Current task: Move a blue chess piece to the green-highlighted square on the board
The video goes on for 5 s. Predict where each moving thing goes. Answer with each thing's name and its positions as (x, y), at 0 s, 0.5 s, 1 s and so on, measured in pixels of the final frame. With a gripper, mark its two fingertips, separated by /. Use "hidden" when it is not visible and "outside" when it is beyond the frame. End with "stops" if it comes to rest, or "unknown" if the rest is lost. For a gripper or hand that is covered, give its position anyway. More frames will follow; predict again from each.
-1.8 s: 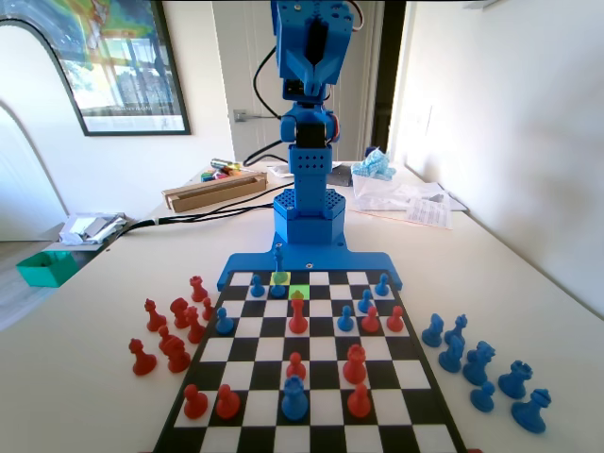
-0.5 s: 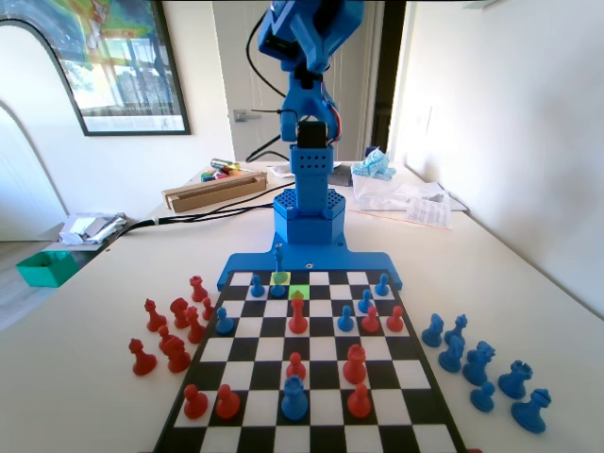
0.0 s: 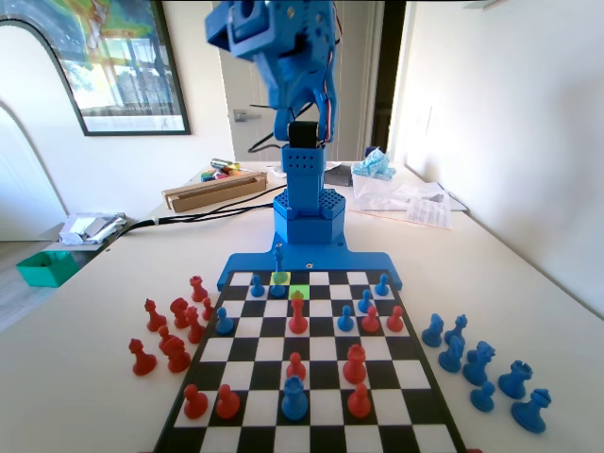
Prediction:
gripper: (273, 142)/(273, 142) (249, 197)/(254, 195) (250, 230)/(261, 224) (262, 248)/(272, 242) (270, 262)/(279, 256) (273, 267)/(283, 262) (278, 271)/(287, 265) (278, 274)/(287, 268) (278, 279)/(287, 273) (278, 279)/(281, 277) (286, 265)/(289, 263)

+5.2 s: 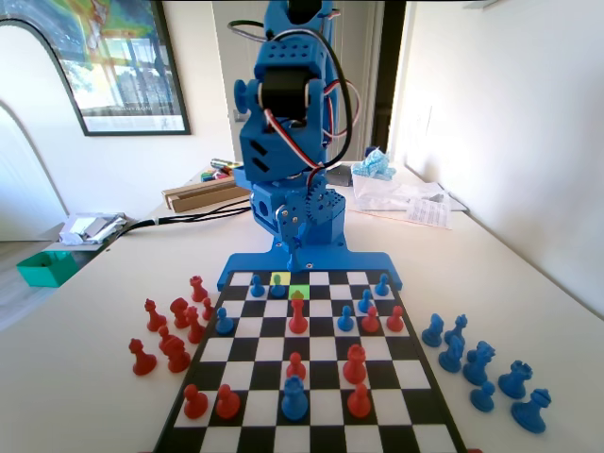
blue chess king: (293, 258) (298, 269) (299, 273) (299, 277) stops
gripper: (291, 267)/(294, 265) (294, 281)/(298, 279) (292, 287)/(296, 286) (296, 291)/(299, 289) (297, 293)/(304, 290) (295, 288)/(310, 281) (289, 256)/(296, 254) (284, 173)/(284, 173) (282, 125)/(282, 125) (294, 128)/(294, 128) (304, 116)/(304, 116)

